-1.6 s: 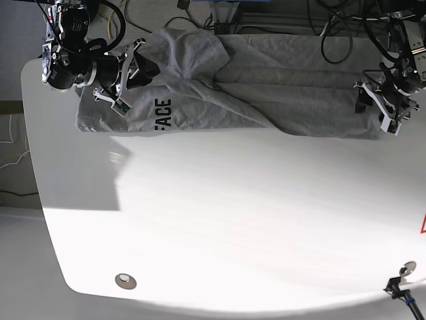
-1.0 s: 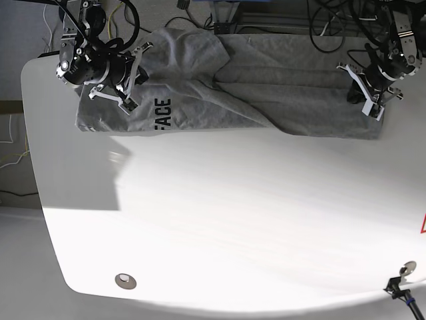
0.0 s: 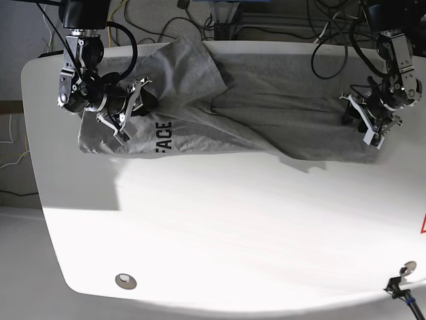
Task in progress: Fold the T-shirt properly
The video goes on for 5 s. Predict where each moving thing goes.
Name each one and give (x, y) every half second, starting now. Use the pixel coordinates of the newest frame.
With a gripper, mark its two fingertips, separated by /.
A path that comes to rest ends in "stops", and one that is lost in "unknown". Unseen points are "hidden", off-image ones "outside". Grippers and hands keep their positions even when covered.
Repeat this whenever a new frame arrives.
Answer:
grey T-shirt: (230, 105) (229, 115) (227, 126) (226, 132) (226, 134) (226, 135) (226, 136) (224, 136) (212, 137) (199, 138) (189, 138)
robot's left gripper: (360, 132)/(347, 127) (356, 156)/(343, 152) (361, 156)/(347, 150) (382, 145)/(358, 135) (396, 126)/(370, 121) (389, 137)/(364, 135) (364, 143)/(342, 139) (352, 140)/(347, 138) (343, 156)/(341, 155) (278, 150)/(276, 148) (232, 147)/(230, 145)
robot's right gripper: (154, 108)/(147, 112) (152, 140)/(145, 142) (165, 134)/(157, 139) (142, 135)/(133, 139) (142, 135)/(134, 138) (145, 135)/(137, 138) (149, 135)/(141, 139) stops

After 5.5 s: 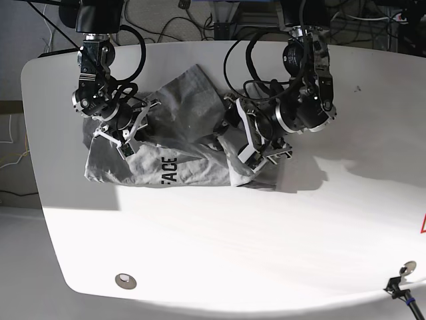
grey T-shirt: (186, 137) (187, 137) (188, 136) (188, 136) (189, 135) (190, 133) (190, 133) (191, 133) (191, 133) (191, 131) (190, 128)
robot's left gripper: (236, 155)/(214, 136) (279, 179)/(252, 158) (275, 175)/(251, 158) (261, 166)/(244, 153) (204, 173)/(200, 169) (209, 182)/(206, 177) (241, 146)/(237, 141) (215, 150)/(212, 146) (215, 170)/(212, 166) (250, 142)/(246, 138) (251, 137)/(248, 134)
robot's right gripper: (152, 133)/(144, 136) (153, 132)/(145, 136) (157, 131)/(148, 135) (157, 130)/(149, 134) (157, 130)/(149, 134) (158, 130)/(150, 134) (159, 130)/(150, 133) (159, 130)/(150, 133) (159, 130)/(150, 133) (155, 128)/(147, 132) (103, 161)/(78, 163)

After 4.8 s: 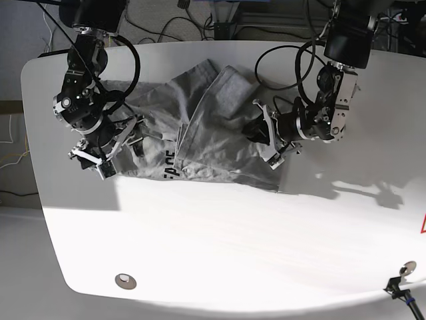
grey T-shirt: (190, 129) (190, 127) (191, 126) (192, 124) (191, 122) (194, 121) (201, 123) (210, 123) (218, 123) (233, 124) (236, 125)
robot's left gripper: (248, 139)/(245, 135) (253, 135)/(250, 132) (253, 135)/(250, 132) (244, 129)/(240, 126) (262, 140)/(259, 136) (272, 134)/(269, 131) (270, 133)/(267, 130) (252, 129)/(249, 126) (251, 129)/(248, 127) (301, 156)/(297, 153) (264, 124)/(261, 120)
robot's right gripper: (143, 157)/(117, 168) (98, 141)/(76, 138) (125, 137)/(106, 135) (126, 136)/(124, 136) (120, 137)/(118, 137) (122, 142)/(120, 142) (143, 157)/(140, 158) (222, 142)/(219, 144) (242, 135)/(232, 141) (261, 126)/(243, 141) (233, 144)/(217, 156)

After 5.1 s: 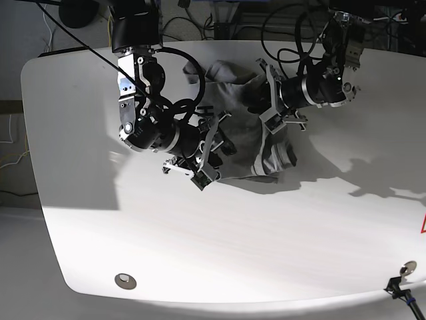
grey T-shirt: (236, 125) (238, 126) (240, 128) (240, 131) (242, 133) (237, 141) (235, 145) (234, 145) stops
robot's left gripper: (250, 113)/(246, 108) (229, 92)/(226, 87) (269, 118)/(266, 114) (278, 163)/(274, 159) (260, 111)/(256, 106) (276, 131)/(272, 127) (276, 114)/(272, 110) (278, 97)/(275, 93) (302, 114)/(298, 110) (323, 102)/(319, 99) (329, 36)/(324, 33)
robot's right gripper: (233, 154)/(221, 163) (229, 172)/(227, 173) (210, 152)/(209, 153) (215, 144)/(214, 145) (212, 160)/(210, 161) (193, 149)/(192, 150) (215, 170)/(213, 171) (203, 170)/(202, 170) (207, 172)/(206, 173) (164, 105)/(162, 106) (153, 33)/(151, 34)

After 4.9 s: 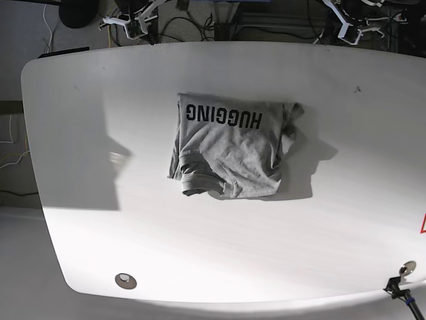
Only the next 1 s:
robot's left gripper: (331, 47)/(326, 45) outside outside
robot's right gripper: (155, 49)/(153, 49) outside outside

